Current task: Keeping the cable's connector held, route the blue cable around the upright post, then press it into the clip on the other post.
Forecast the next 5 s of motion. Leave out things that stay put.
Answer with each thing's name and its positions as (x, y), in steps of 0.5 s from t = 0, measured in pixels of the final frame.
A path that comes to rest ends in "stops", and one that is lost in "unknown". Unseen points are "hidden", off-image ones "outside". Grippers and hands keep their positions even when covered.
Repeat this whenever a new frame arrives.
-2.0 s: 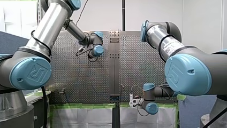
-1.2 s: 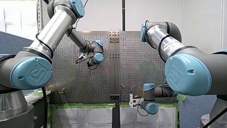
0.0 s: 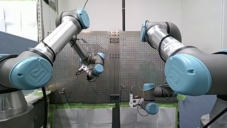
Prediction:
robot's left gripper: (90, 77) (90, 83) (93, 89) (95, 93) (97, 97) (100, 98) (105, 103) (110, 100) (112, 98) stops
robot's right gripper: (138, 100) (138, 100) (138, 100) (138, 100) (138, 100) (137, 99) (136, 99) (136, 99) (134, 98) (134, 100) (133, 100)

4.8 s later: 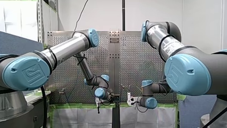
robot's left gripper: (113, 99) (113, 100) (111, 100) (109, 100) (108, 101) (108, 101) (107, 103) (108, 103) (109, 102) (111, 102) (111, 100)

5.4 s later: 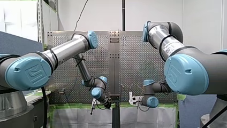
robot's left gripper: (111, 106) (112, 104) (114, 104) (115, 102) (111, 103) (112, 103) (109, 105) (109, 106) (109, 104) (114, 101) (115, 100)

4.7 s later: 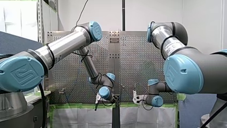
robot's left gripper: (115, 101) (115, 98) (116, 96) (117, 93) (117, 93) (117, 92) (118, 89) stops
robot's right gripper: (138, 98) (139, 98) (140, 98) (142, 96) (143, 95) (143, 94) (143, 93) (143, 93) stops

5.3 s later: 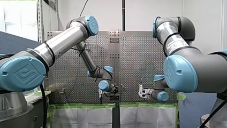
robot's left gripper: (117, 90) (117, 90) (117, 90) (116, 92) (116, 89) (115, 88) (117, 88) (116, 86) (114, 85) (113, 85) (111, 85)
robot's right gripper: (143, 91) (143, 94) (143, 94) (143, 94) (144, 92) (144, 91) (144, 89) (144, 87) (145, 84) stops

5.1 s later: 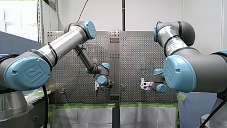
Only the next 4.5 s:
blue cable: (89, 82) (90, 81) (91, 80) (92, 79) (93, 78) stops
robot's left gripper: (112, 85) (113, 86) (116, 87) (119, 88) (122, 85) (123, 88) (123, 88) (123, 89) stops

